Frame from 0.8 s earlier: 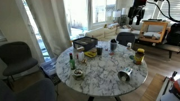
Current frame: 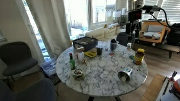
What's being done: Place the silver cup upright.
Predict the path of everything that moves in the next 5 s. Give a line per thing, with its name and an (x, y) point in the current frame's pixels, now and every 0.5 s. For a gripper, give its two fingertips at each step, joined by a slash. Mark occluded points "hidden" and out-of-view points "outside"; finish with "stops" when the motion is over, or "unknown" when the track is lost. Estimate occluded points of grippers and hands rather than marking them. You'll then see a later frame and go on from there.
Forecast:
silver cup: (125, 75) (125, 75) (125, 75) (125, 75) (125, 75) (125, 75) (125, 75) (126, 75) (125, 70) (125, 65) (125, 61)
gripper: (137, 38)/(130, 40) (142, 52)/(136, 58) (137, 52)/(131, 58) (131, 62)/(126, 71) (132, 64)/(127, 73) (132, 64)/(128, 74) (130, 66)/(127, 76) (130, 67)/(128, 75) (131, 67)/(130, 69) (129, 62)/(129, 62) (128, 60)/(128, 61)

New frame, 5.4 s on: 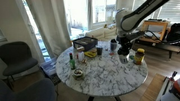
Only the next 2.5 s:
silver cup: (124, 56) (124, 53) (119, 52) (115, 52) (115, 55) (114, 58)
gripper: (128, 55)/(127, 55) (128, 52)/(128, 52) (123, 53)/(123, 53) (118, 52)/(118, 52) (118, 57)/(117, 57) (118, 57)/(115, 57)

